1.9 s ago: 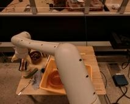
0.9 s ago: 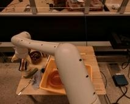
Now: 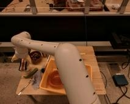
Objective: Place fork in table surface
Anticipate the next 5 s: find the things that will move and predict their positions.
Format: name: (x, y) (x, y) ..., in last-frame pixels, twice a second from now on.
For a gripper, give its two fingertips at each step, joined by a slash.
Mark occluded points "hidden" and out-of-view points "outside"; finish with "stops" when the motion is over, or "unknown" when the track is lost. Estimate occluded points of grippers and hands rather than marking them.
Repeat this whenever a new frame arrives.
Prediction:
robot's right gripper: (29, 63)/(13, 61) (29, 63)/(13, 61) (29, 63)/(13, 61) (30, 64)/(14, 61) (33, 67)/(17, 63) (31, 68)/(17, 63) (36, 76)/(22, 69) (31, 79)/(17, 73) (30, 85)/(15, 79) (32, 85)/(18, 80) (32, 86)/(18, 80)

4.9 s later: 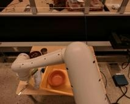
metal fork: (25, 87) (25, 87) (25, 87) (25, 87) (25, 87) (25, 87) (25, 87) (25, 87) (24, 87) (19, 85) (12, 84)
robot's right gripper: (32, 85)/(18, 80) (31, 87)/(19, 79) (29, 87)/(17, 79) (29, 88)/(19, 81) (27, 87)/(21, 83) (28, 87)/(22, 83) (28, 87)/(23, 83) (27, 85)/(25, 84) (27, 85)/(25, 84) (20, 83)/(18, 82) (12, 81)/(8, 80)

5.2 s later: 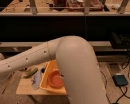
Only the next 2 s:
metal fork: (9, 83) (10, 83) (17, 81) (24, 83) (26, 84)
robot's right gripper: (11, 81)/(8, 80) (13, 80)/(10, 79) (22, 79)/(19, 77) (26, 80)/(24, 79) (30, 83)/(22, 79)

